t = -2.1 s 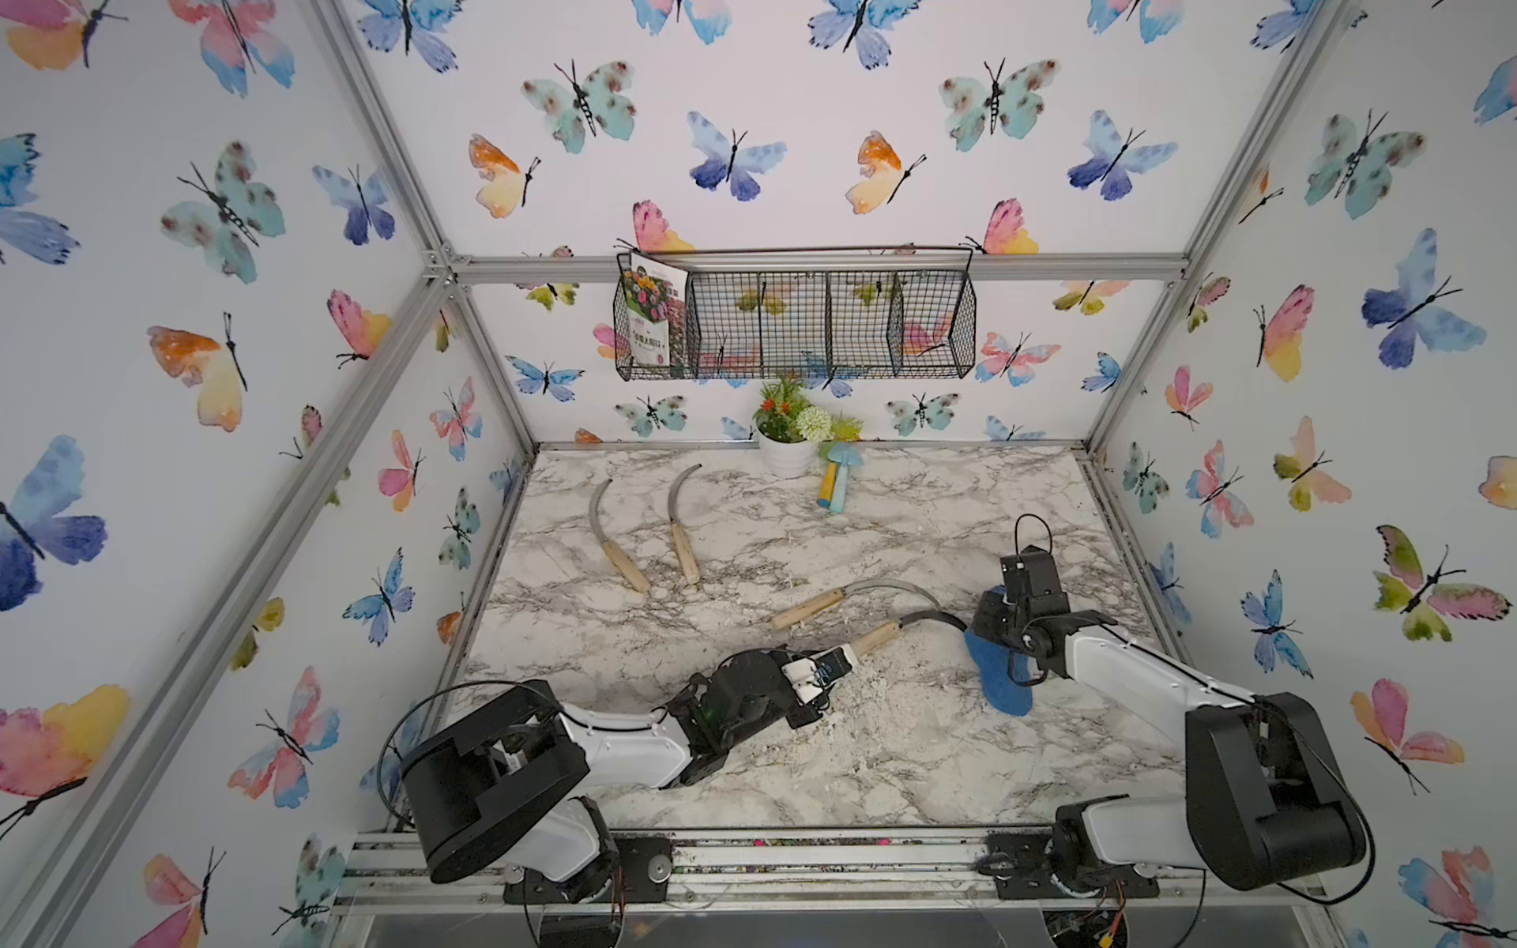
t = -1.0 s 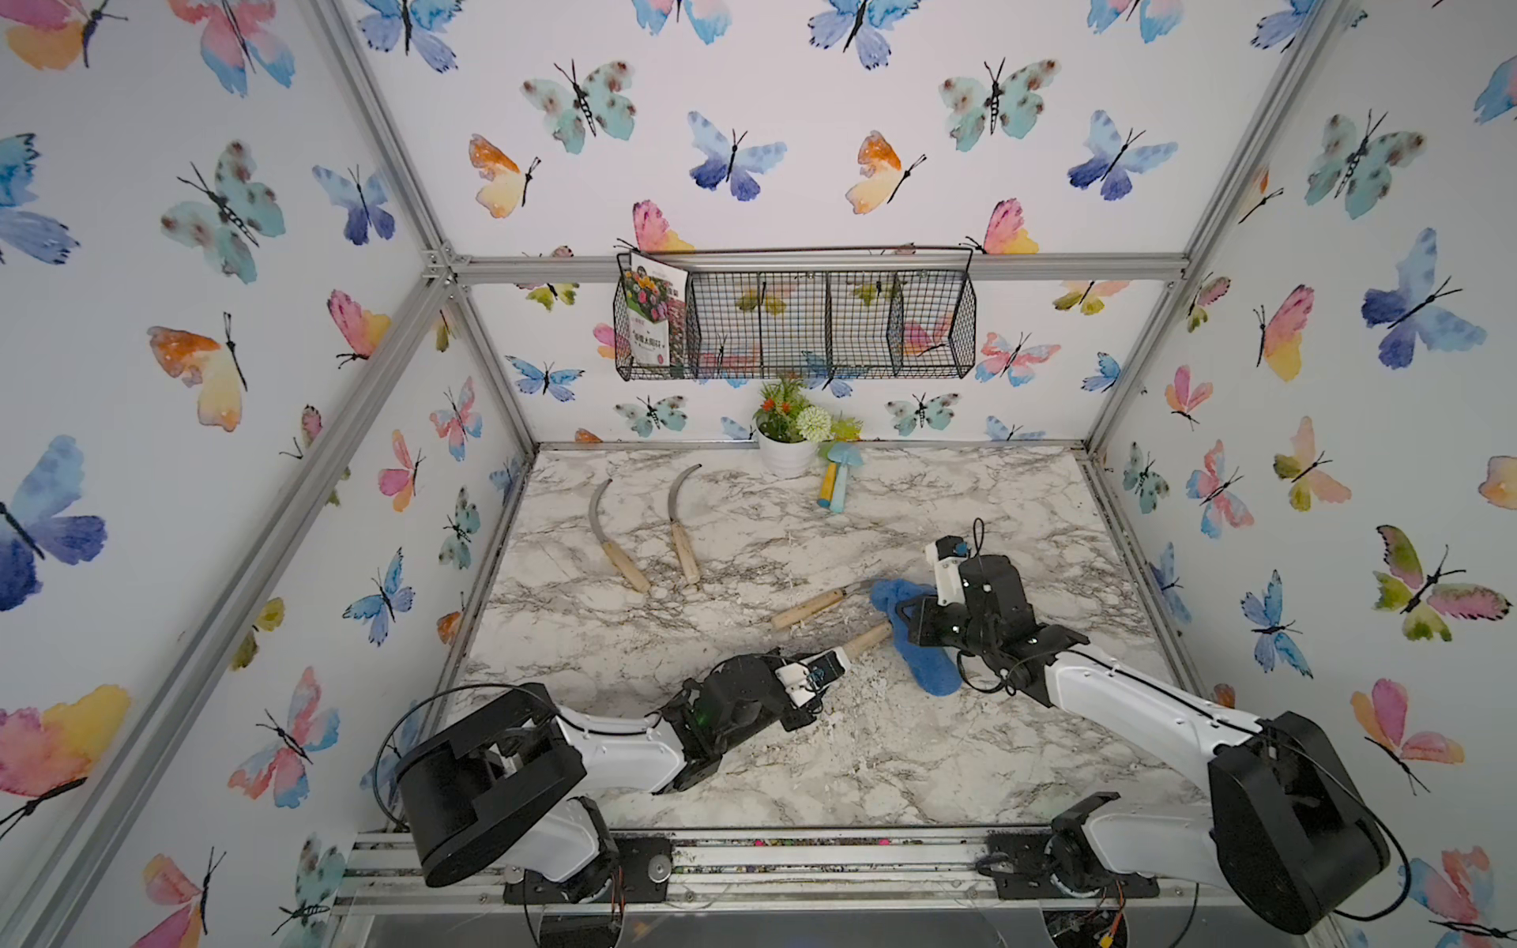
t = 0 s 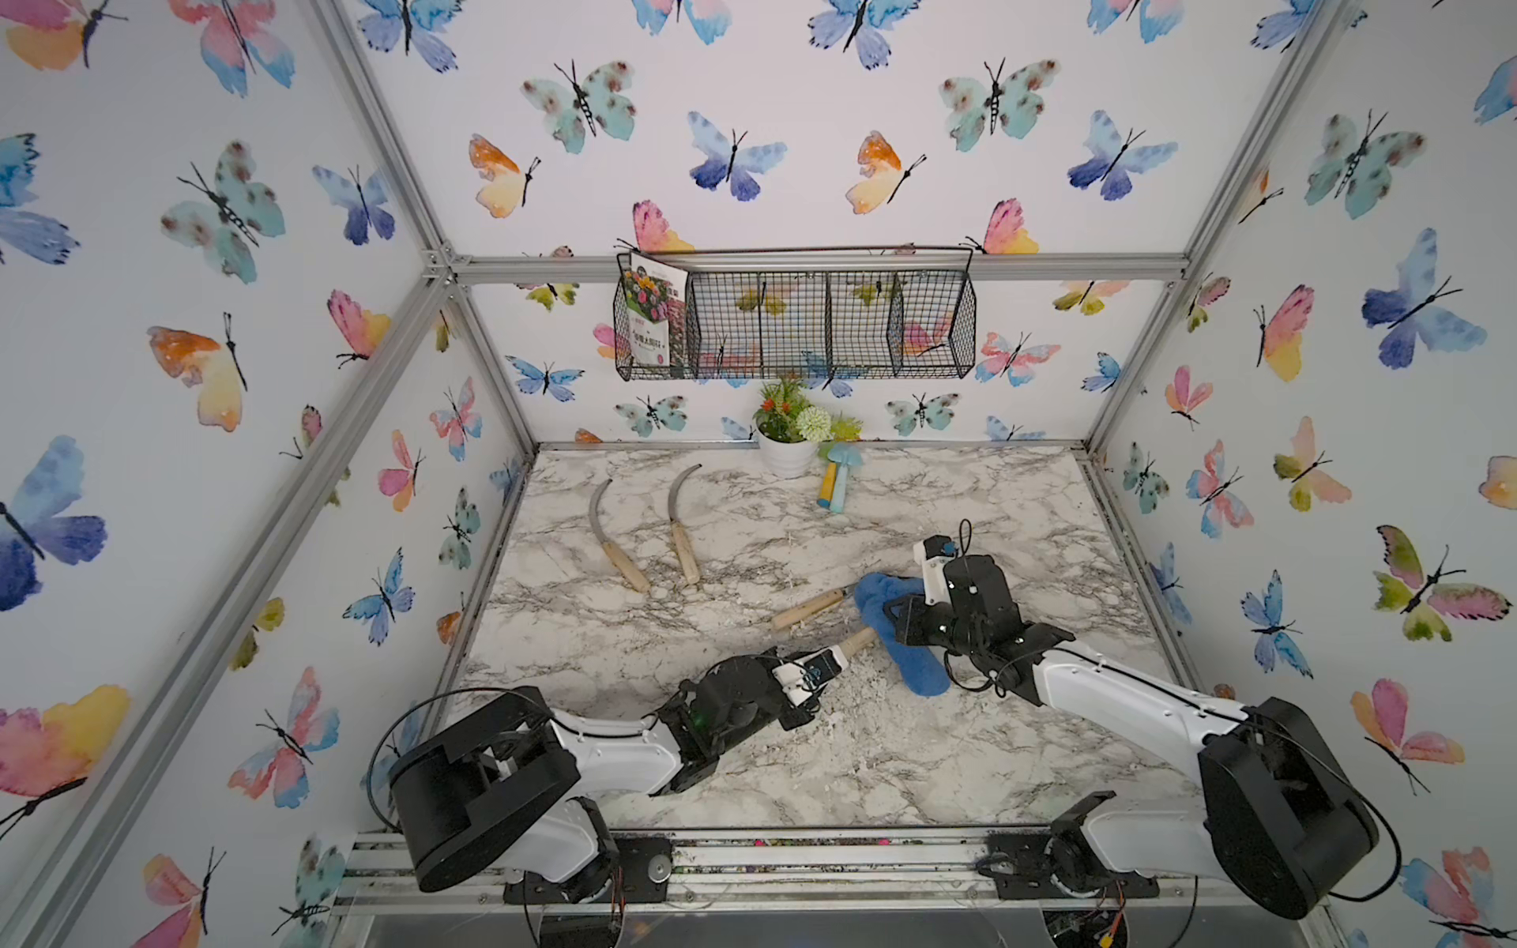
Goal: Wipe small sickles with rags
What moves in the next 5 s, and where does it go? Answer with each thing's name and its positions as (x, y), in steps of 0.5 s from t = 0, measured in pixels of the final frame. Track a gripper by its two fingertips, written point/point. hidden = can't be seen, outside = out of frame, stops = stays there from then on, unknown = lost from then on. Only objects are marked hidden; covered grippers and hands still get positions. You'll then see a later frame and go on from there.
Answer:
small sickle with wooden handle and yellow label: (882, 630) (888, 628) (881, 626) (880, 624) (883, 623) (878, 622) (875, 616) (870, 621) (846, 604) stops
blue rag: (903, 630) (949, 641) (916, 637) (914, 637) (932, 639) (911, 638) (913, 638) (932, 635) (951, 616) (960, 623) (948, 612)
robot's left gripper: (829, 652)/(836, 666) (829, 651)/(837, 666) (828, 649)/(836, 663) (827, 649)/(835, 663) (829, 650)/(837, 664) (826, 646)/(834, 660) (824, 647)/(832, 660) (809, 645)/(818, 658) (780, 624)/(791, 635) (792, 607)/(803, 616) (785, 610)/(795, 617)
robot's right gripper: (885, 607)/(888, 607) (968, 620)/(971, 622) (915, 612)/(919, 612) (894, 611)/(898, 611) (956, 616)/(959, 617) (886, 610)/(890, 610) (917, 608)/(920, 609) (941, 620)/(944, 621) (957, 596)/(960, 597) (956, 605)/(959, 606) (946, 572)/(949, 573)

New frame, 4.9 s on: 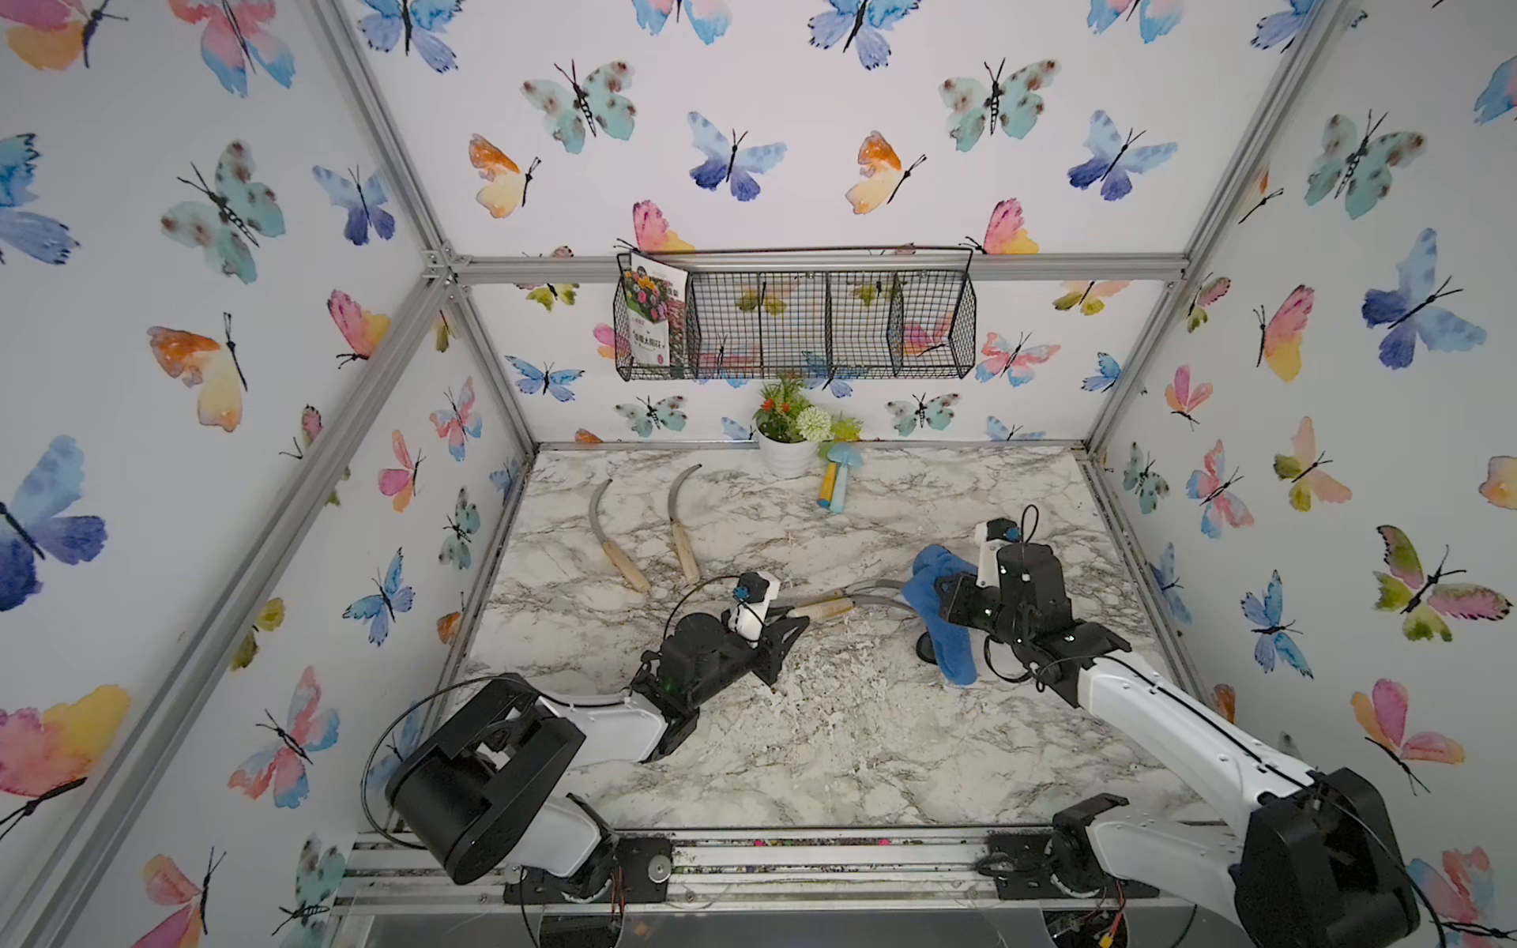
small sickle with wooden handle and yellow label: (846, 604) (808, 595) (814, 596) (841, 592) (849, 550) (818, 551) (810, 556) (801, 560) stops
blue rag: (943, 611) (967, 616) (859, 684) (865, 636) (870, 599) (849, 601) (841, 630) (834, 659) (826, 682) (817, 681) (812, 682)
robot's left gripper: (792, 610)/(803, 618) (749, 605)/(759, 610) (758, 606)/(767, 611) (792, 617)/(801, 623) (814, 626)/(823, 633) (818, 635)/(827, 641) (819, 638)/(828, 646) (796, 627)/(803, 635) stops
robot's right gripper: (937, 581)/(941, 582) (947, 599)/(951, 600) (836, 663)/(840, 662) (853, 602)/(857, 602) (844, 574)/(848, 574) (823, 578)/(826, 577) (845, 572)/(849, 571) (877, 601)/(881, 600) (804, 647)/(807, 645) (797, 656)/(798, 654) (790, 657)/(792, 656)

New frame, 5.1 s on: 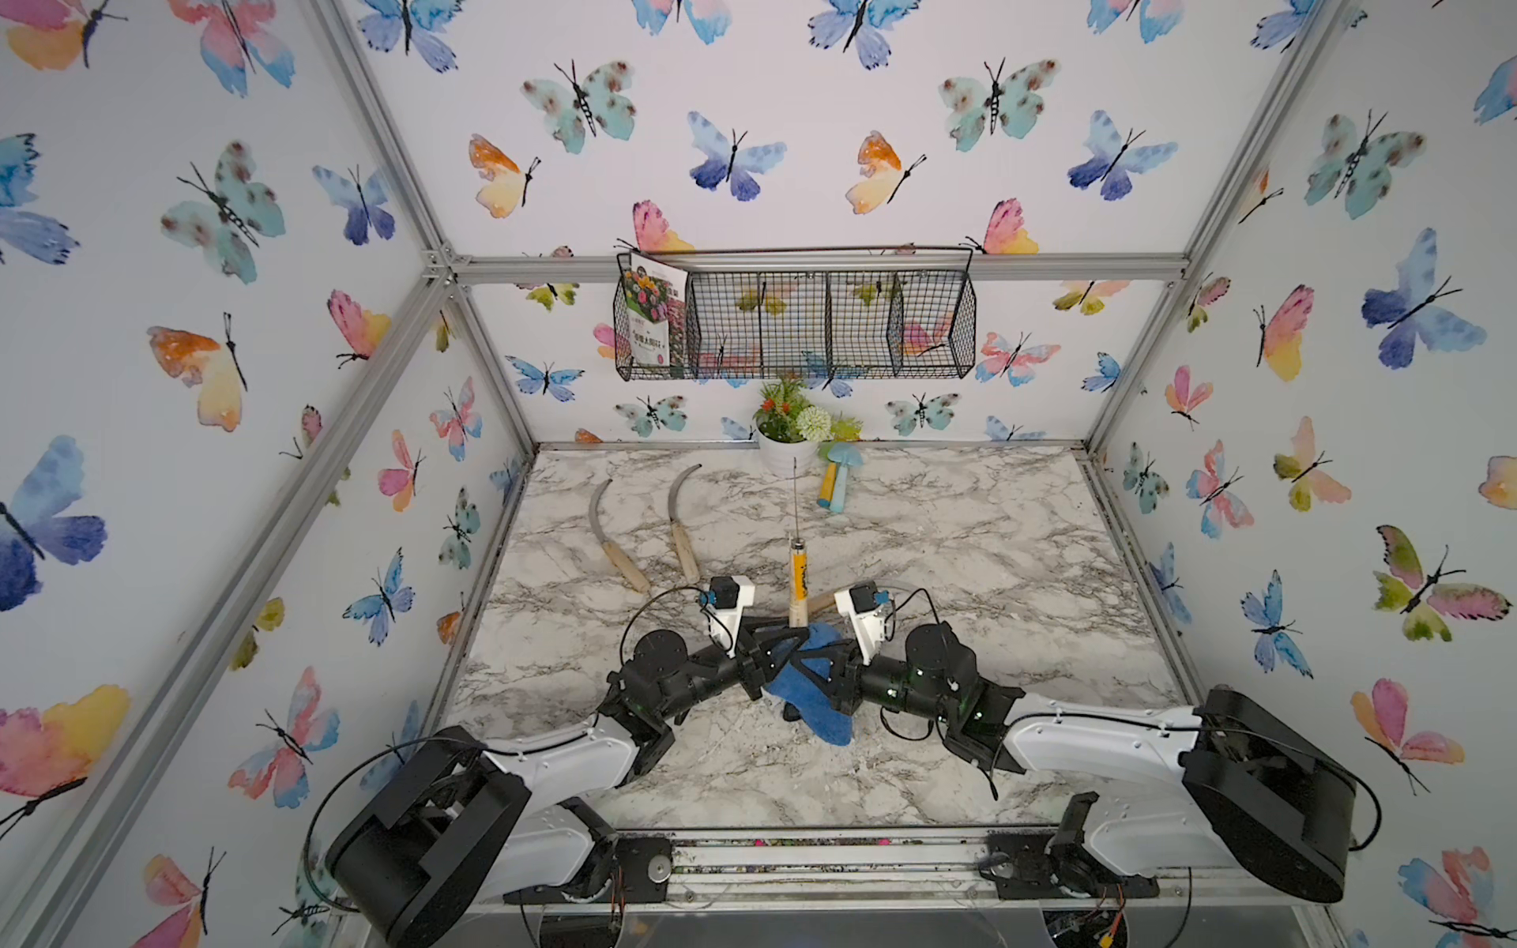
small sickle with wooden handle and yellow label: (799, 564) (813, 565) (832, 566) (849, 566) stops
blue rag: (811, 683) (832, 672) (857, 659) (879, 647) (869, 656) (869, 641) (886, 591) (871, 626) (872, 614) (872, 595) (872, 645)
robot's left gripper: (798, 623)/(806, 631) (799, 621)/(807, 629) (805, 620)/(814, 629) (824, 632)/(835, 641) stops
robot's right gripper: (791, 657)/(792, 656) (788, 658)/(790, 656) (800, 654)/(802, 652) (872, 624)/(874, 623) (867, 637)/(869, 636) (847, 626)/(849, 625) (873, 564)/(875, 563) (842, 616)/(844, 616) (850, 603)/(852, 602) (853, 578)/(854, 577) (847, 632)/(849, 632)

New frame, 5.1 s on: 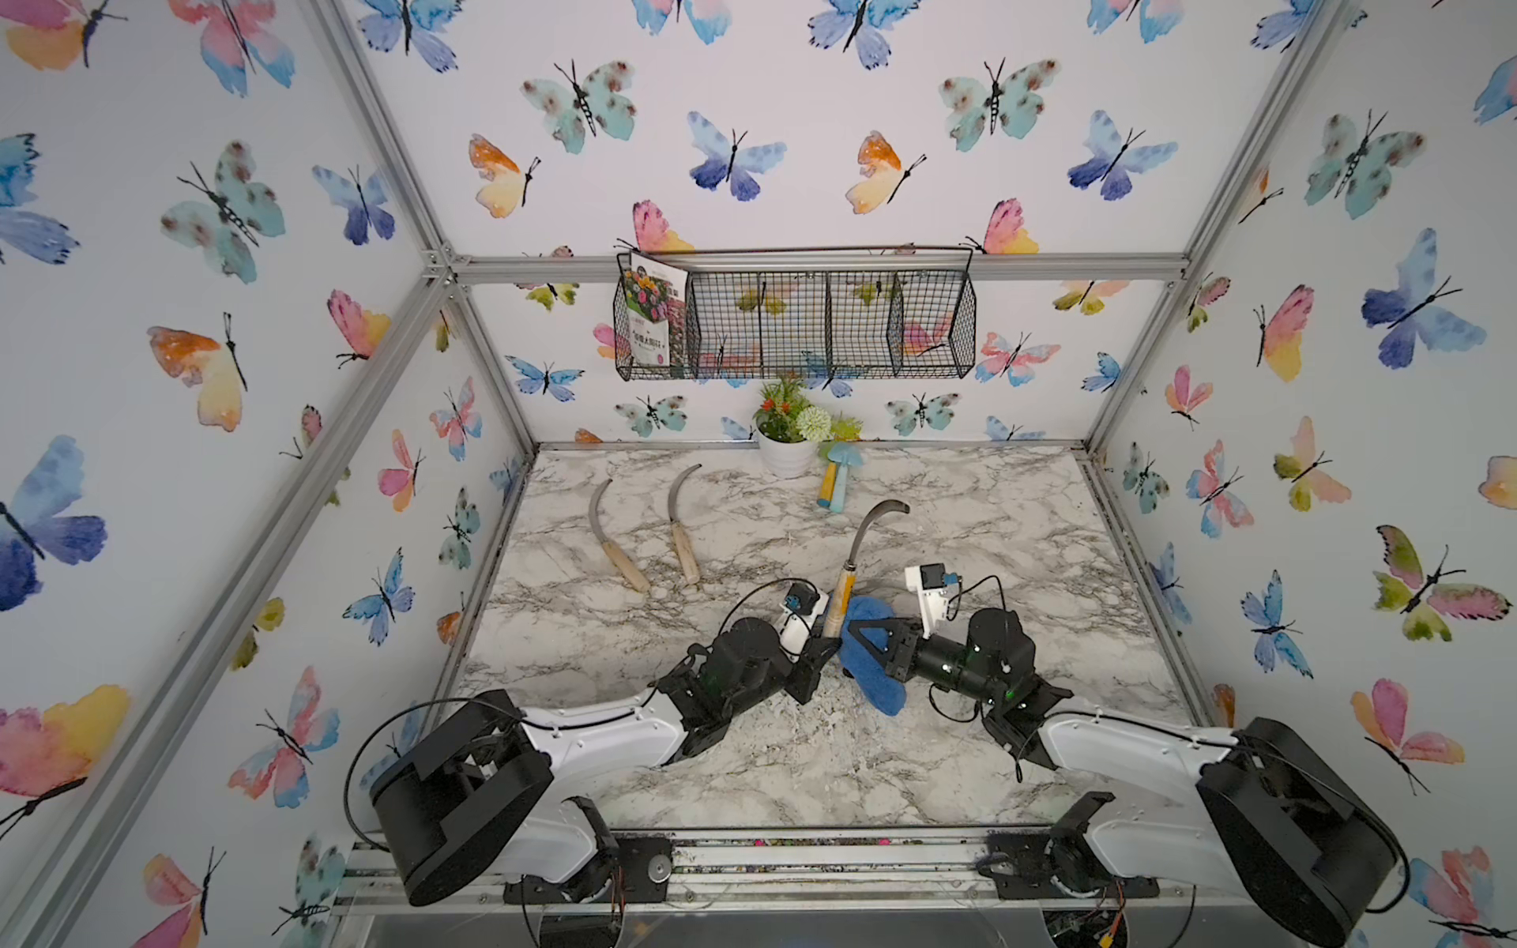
small sickle with wooden handle and yellow label: (853, 571) (848, 570) (842, 577) (847, 569) (852, 572) (857, 575) (892, 584) (914, 609) (905, 611) stops
blue rag: (872, 652) (874, 601) (858, 649) (878, 602) (905, 605) (932, 608) (953, 619) (940, 625) (930, 631) (920, 619) (918, 625)
robot's left gripper: (826, 633)/(837, 642) (825, 633)/(836, 642) (818, 638)/(829, 647) (823, 633)/(835, 642) (820, 634)/(832, 642) (821, 633)/(832, 642) (847, 638)/(857, 649) (849, 671)/(858, 681) (847, 678)/(856, 688) (849, 676)/(858, 686) (853, 691)/(862, 701)
robot's right gripper: (850, 625)/(852, 624) (854, 573)/(856, 572) (836, 631)/(838, 630) (858, 578)/(860, 576) (835, 642)/(838, 641) (887, 608)/(889, 607) (941, 603)/(943, 603) (932, 605)/(933, 604) (920, 618)/(922, 617) stops

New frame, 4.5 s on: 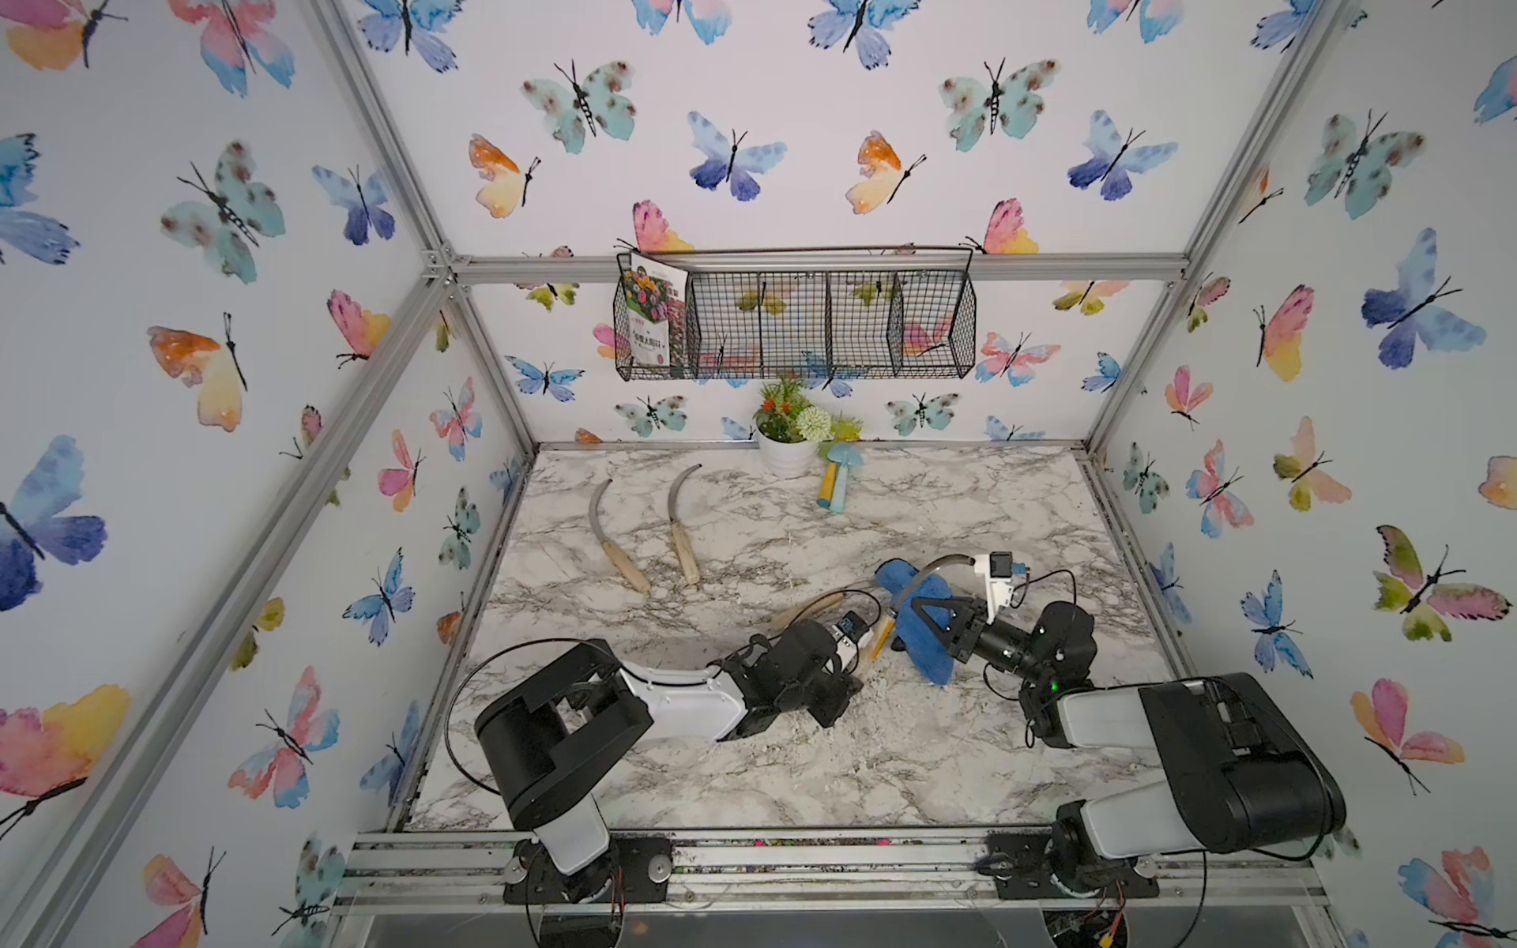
blue rag: (920, 619) (918, 625) (922, 616) (954, 559) (945, 577) (932, 604) (958, 561) (928, 599) (925, 589) (947, 567) (908, 619)
robot's right gripper: (914, 601)/(915, 600) (913, 612)/(914, 611) (916, 595)/(918, 594) (955, 540)/(957, 539) (936, 571)/(937, 570) (926, 583)/(926, 583) (958, 542)/(959, 541) (904, 597)/(905, 596) (934, 549)/(935, 548) (956, 537)/(957, 535) (903, 593)/(905, 592)

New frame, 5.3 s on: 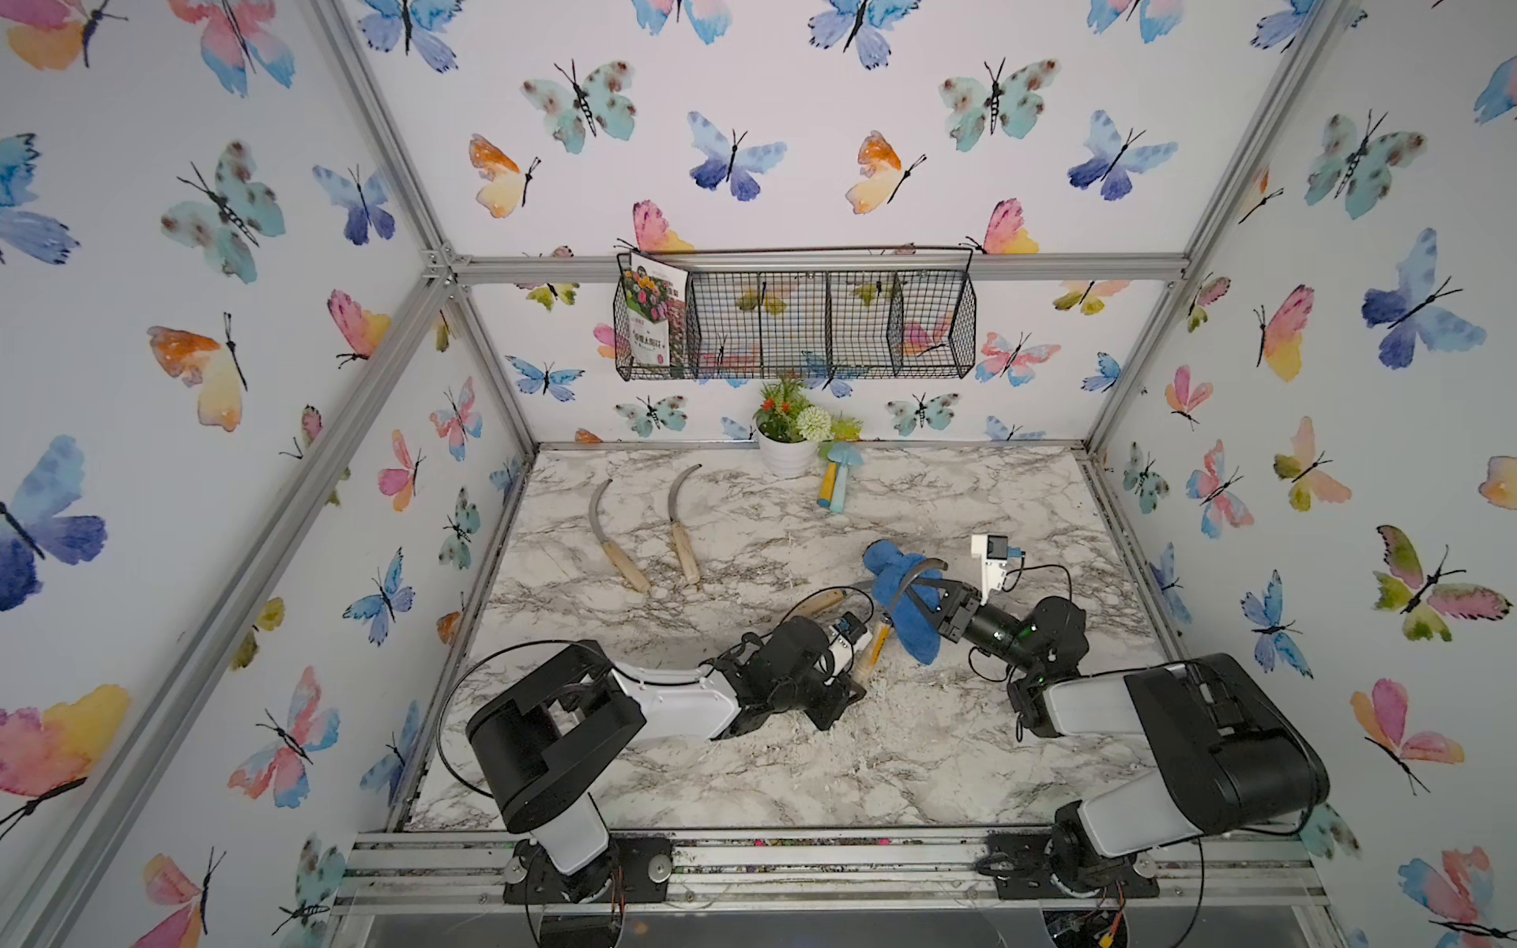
small sickle with wooden handle and yellow label: (891, 616) (889, 616) (889, 612) (821, 569) (741, 536) (722, 523) stops
blue rag: (908, 597) (958, 547) (976, 575) (1007, 604) (1037, 629) (1030, 631) (1028, 630) (1022, 630) (1014, 629) (1011, 631) (1016, 641)
robot's left gripper: (852, 683)/(861, 693) (853, 681)/(862, 691) (849, 677)/(859, 687) (800, 638)/(813, 641) (739, 632)/(752, 630) (731, 612)/(744, 610) (709, 595)/(721, 591) (714, 587)/(726, 584) (698, 596)/(753, 585) (699, 583)/(763, 576) (725, 604)/(783, 618)
robot's right gripper: (901, 581)/(902, 581) (950, 535)/(951, 533) (979, 556)/(981, 554) (1014, 580)/(1017, 578) (1030, 599)/(1034, 599) (1031, 602)/(1034, 602) (1025, 598)/(1028, 599) (1039, 607)/(1042, 606) (1008, 597)/(1011, 597) (1006, 606)/(1009, 606) (1012, 613)/(1015, 613)

